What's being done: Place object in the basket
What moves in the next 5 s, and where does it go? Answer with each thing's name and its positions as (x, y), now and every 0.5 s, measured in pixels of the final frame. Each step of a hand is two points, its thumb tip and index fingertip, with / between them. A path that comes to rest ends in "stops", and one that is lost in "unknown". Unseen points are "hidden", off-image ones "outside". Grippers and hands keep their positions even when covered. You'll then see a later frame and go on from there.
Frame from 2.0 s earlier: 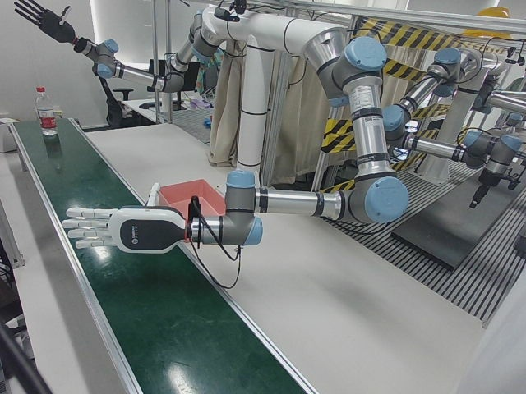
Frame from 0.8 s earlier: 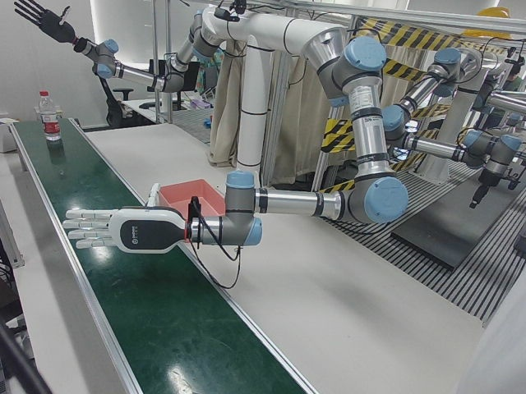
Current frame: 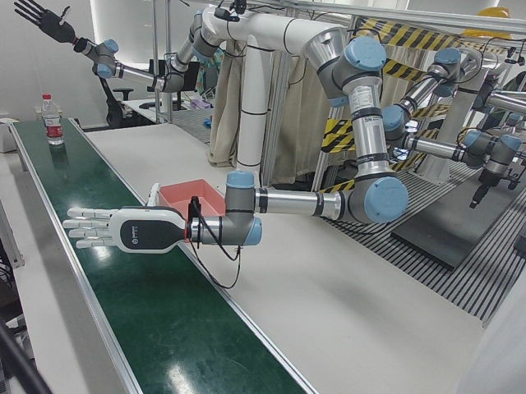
clear water bottle with red cap: (52, 121) (53, 123) (55, 125) (57, 128) (59, 130) (61, 133) (63, 135) (65, 138) (67, 141) (69, 144) (71, 147)

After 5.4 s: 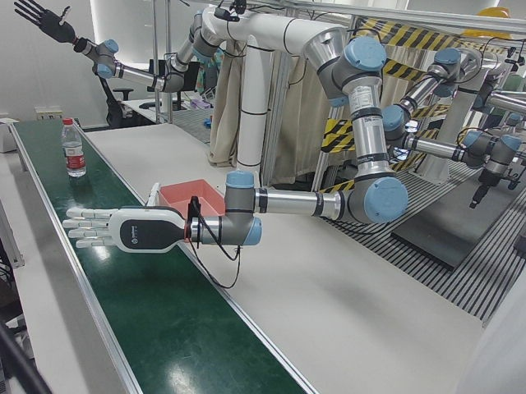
clear water bottle with red cap: (73, 149) (75, 152) (78, 155) (80, 158) (82, 162) (85, 166) (87, 169) (90, 173) (93, 178) (96, 182) (98, 186)
right robot hand (white and black): (157, 184)/(67, 212) (157, 184)/(68, 211) (157, 184)/(68, 211) (155, 183)/(68, 209) (152, 180)/(68, 206) (149, 178)/(68, 202) (142, 169)/(60, 188) (136, 162)/(53, 178) (133, 166)/(50, 181) (129, 169)/(47, 184) (127, 171)/(44, 186)

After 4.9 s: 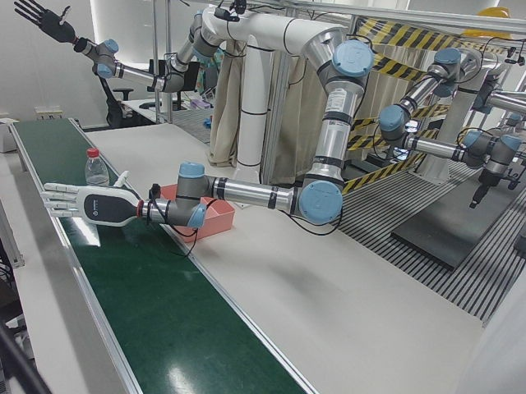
clear water bottle with red cap: (98, 185) (101, 189) (105, 185) (109, 177) (122, 170) (145, 164) (169, 157) (184, 156) (187, 164) (185, 185) (184, 205)
right robot hand (white and black): (127, 172)/(44, 186) (127, 169)/(44, 183) (126, 164)/(62, 174) (124, 159)/(86, 163) (134, 153)/(110, 154) (156, 148)/(135, 149) (178, 143)/(160, 144) (193, 139)/(171, 142) (199, 138)/(166, 145) (202, 135)/(162, 146) (206, 132)/(158, 147)

